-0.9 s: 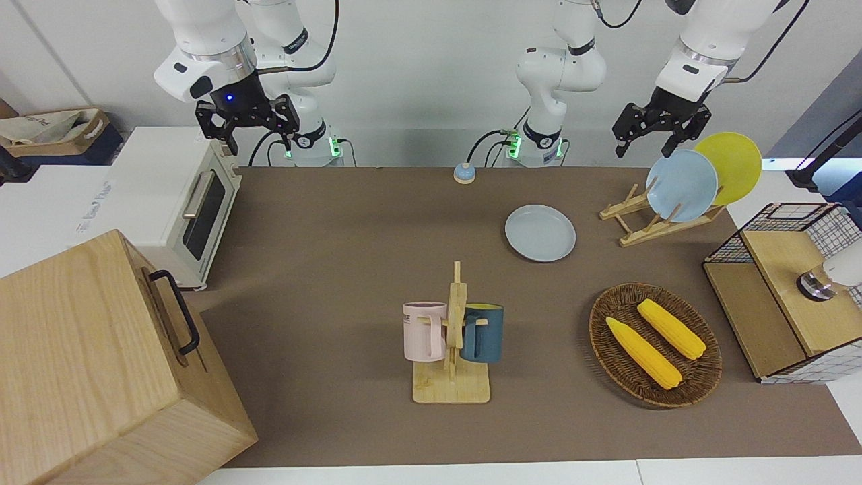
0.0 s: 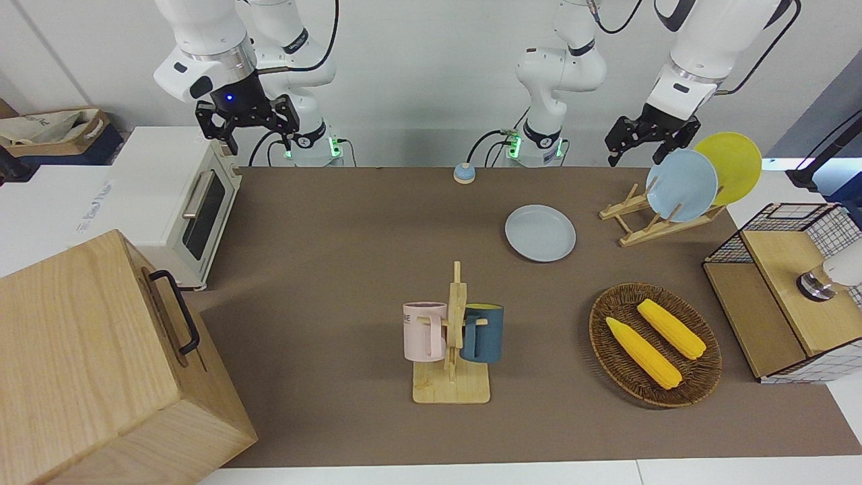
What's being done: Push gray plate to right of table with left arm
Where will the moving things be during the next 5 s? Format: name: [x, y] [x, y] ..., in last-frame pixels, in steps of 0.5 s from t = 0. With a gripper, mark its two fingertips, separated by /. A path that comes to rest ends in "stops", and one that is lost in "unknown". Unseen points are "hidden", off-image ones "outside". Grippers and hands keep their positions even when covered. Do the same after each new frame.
gray plate: [540, 233] [540, 233] [540, 233] [540, 233] [540, 233] [540, 233] [538, 233] [536, 234] [502, 237] [453, 242] [407, 243]
right gripper: [612, 166]/[656, 164] [594, 189]/[636, 188] [577, 208]/[616, 205] [563, 220]/[599, 218] [555, 228]/[590, 227] [554, 233]/[586, 232] [562, 235]/[572, 235] [563, 237]/[567, 237] [530, 240]/[534, 240] [482, 243]/[486, 243] [438, 243]/[442, 243]

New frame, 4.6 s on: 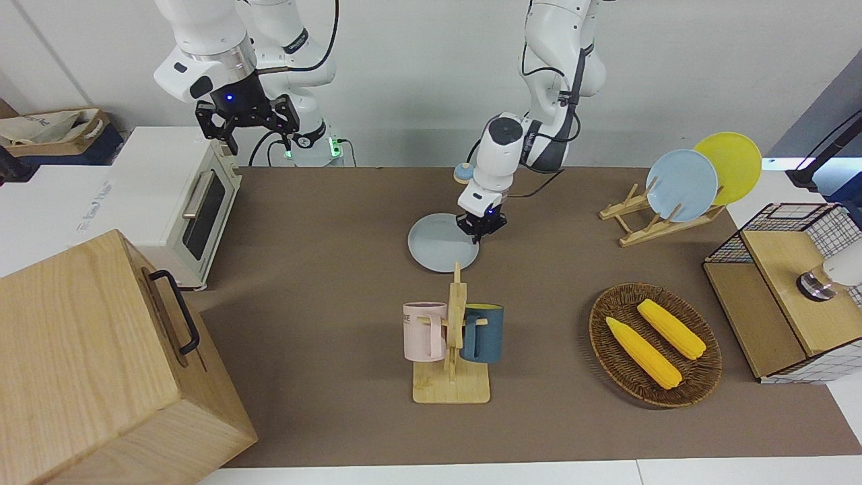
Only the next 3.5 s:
gray plate: [443, 243] [398, 243] [359, 243] stops
right gripper: [473, 244]/[477, 244] [429, 242]/[433, 242] [390, 242]/[395, 241] [385, 244]/[404, 242] [392, 242]/[428, 238] [438, 229]/[477, 227] [518, 213]/[558, 211] [568, 197]/[612, 197]

